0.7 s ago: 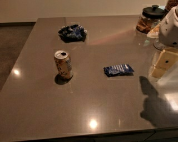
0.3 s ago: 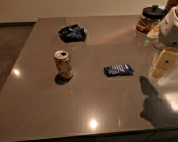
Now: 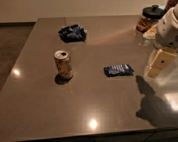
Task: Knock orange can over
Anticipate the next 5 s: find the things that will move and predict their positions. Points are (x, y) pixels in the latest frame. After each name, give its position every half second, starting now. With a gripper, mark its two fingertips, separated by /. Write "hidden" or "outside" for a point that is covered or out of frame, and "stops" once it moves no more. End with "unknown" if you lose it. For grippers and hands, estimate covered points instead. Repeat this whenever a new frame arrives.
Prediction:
orange can: (64, 65) (64, 65) (64, 65) (64, 65) (64, 65) (64, 65) (64, 64) (63, 62) (65, 58) (66, 54) (68, 54)
robot gripper: (146, 79)/(144, 35) (128, 80)/(129, 39) (108, 80)/(112, 42) (89, 80)/(95, 45) (75, 81)/(83, 47) (65, 80)/(74, 48) (59, 76)/(67, 48) (55, 69)/(63, 48) (55, 64)/(61, 47) (58, 62)/(62, 46) (62, 64)/(65, 49)

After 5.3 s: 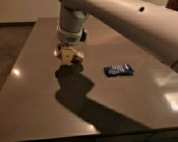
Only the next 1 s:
orange can: (69, 54) (71, 55) (72, 57)
robot gripper: (65, 65)/(67, 50) (67, 66)/(68, 52) (69, 68)/(70, 53)

